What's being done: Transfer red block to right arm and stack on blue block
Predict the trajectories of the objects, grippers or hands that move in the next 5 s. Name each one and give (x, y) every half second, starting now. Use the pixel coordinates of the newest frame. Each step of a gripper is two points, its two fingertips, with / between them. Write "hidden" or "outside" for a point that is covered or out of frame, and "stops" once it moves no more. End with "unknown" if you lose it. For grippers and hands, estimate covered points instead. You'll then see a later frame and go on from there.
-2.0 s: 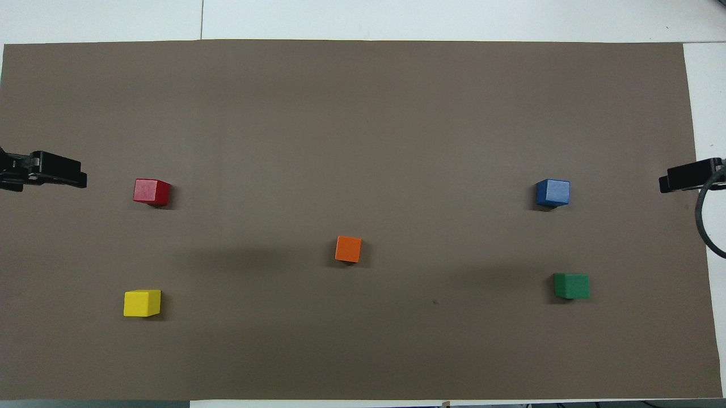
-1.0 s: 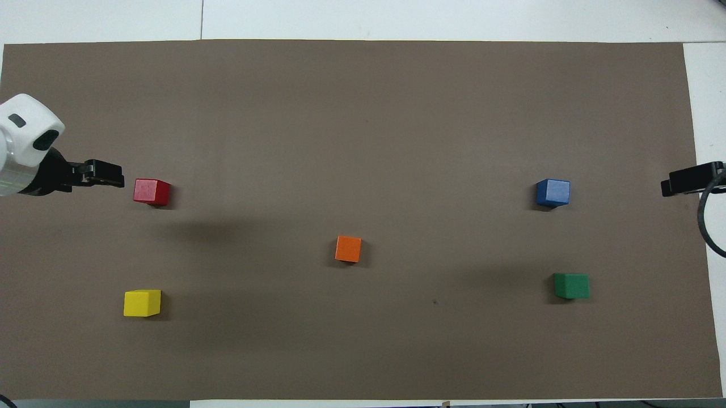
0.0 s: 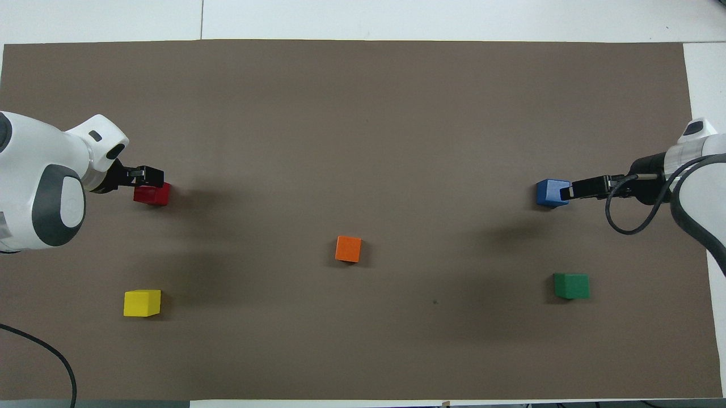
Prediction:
red block: (152, 192) (152, 192) (152, 192) (151, 197) (163, 186) (244, 211) (321, 210) (347, 217) (349, 221) (353, 232) (356, 238)
robot's left gripper: (158, 181)/(117, 183) (165, 185)/(125, 187) (167, 188)/(131, 190) (163, 194)/(140, 199) (169, 171)/(146, 191) (271, 201)/(253, 235) (342, 185)/(338, 221) (352, 197)/(353, 232) (357, 200)/(358, 236) (361, 216)/(363, 252) (364, 218)/(365, 254)
robot's right gripper: (594, 194)/(561, 194) (546, 190)/(526, 188) (503, 201)/(496, 203) (464, 201)/(466, 204) (415, 206)/(427, 207) (392, 214)/(413, 214) (362, 237)/(391, 235) (362, 242)/(398, 239) (357, 229)/(395, 227) (347, 225)/(388, 223) (332, 231)/(373, 229)

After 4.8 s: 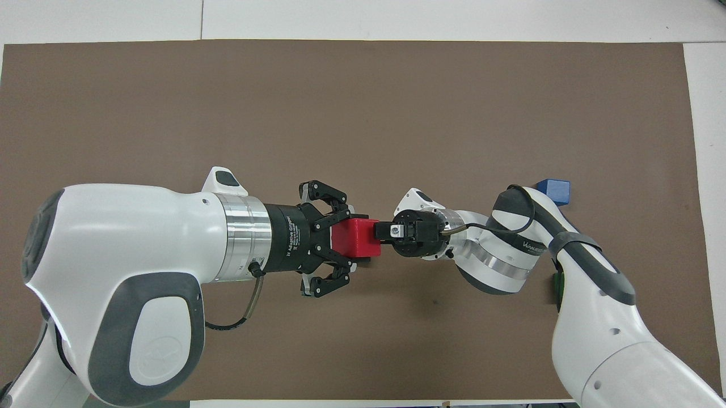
red block: (356, 238) (356, 238) (354, 237) (351, 232) (348, 220) (356, 198) (398, 200) (451, 209) (516, 205) (573, 194) (577, 192)
robot's left gripper: (363, 218)/(365, 254) (364, 218)/(365, 254) (361, 217)/(363, 253) (357, 208)/(360, 262) (252, 183)/(259, 250) (139, 169)/(129, 226) (112, 187)/(74, 224) (88, 163)/(37, 187) (92, 161)/(39, 184) (108, 169)/(55, 189) (115, 160)/(62, 171)
robot's right gripper: (333, 231)/(374, 229) (332, 230)/(365, 229) (334, 230)/(359, 228) (333, 227)/(358, 226) (329, 218)/(354, 217) (337, 190)/(349, 187) (388, 193)/(387, 193) (460, 205)/(448, 209) (536, 199)/(515, 201) (588, 188)/(562, 187) (586, 191)/(561, 188)

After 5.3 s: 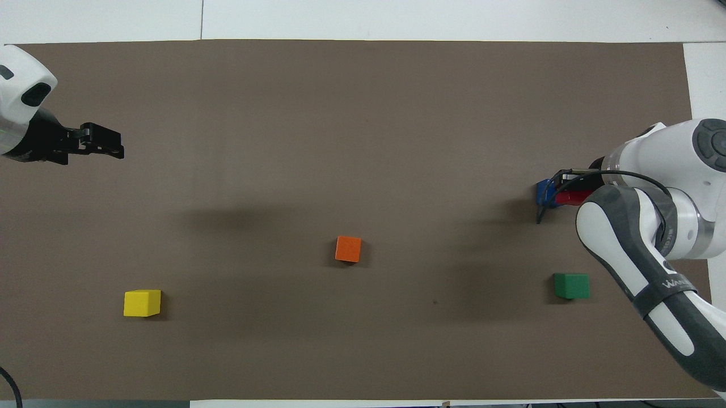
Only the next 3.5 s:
robot's left gripper: (117, 151)/(64, 157) (130, 154)/(78, 159) (124, 168)/(72, 173) (114, 186)/(59, 191) (92, 181)/(33, 187) stops
robot's right gripper: (585, 188)/(559, 186) (581, 187)/(556, 184) (576, 186)/(551, 183) (578, 185)/(544, 181) (588, 185)/(546, 180) (621, 168)/(572, 164) (689, 179)/(630, 183) (719, 201)/(657, 205)

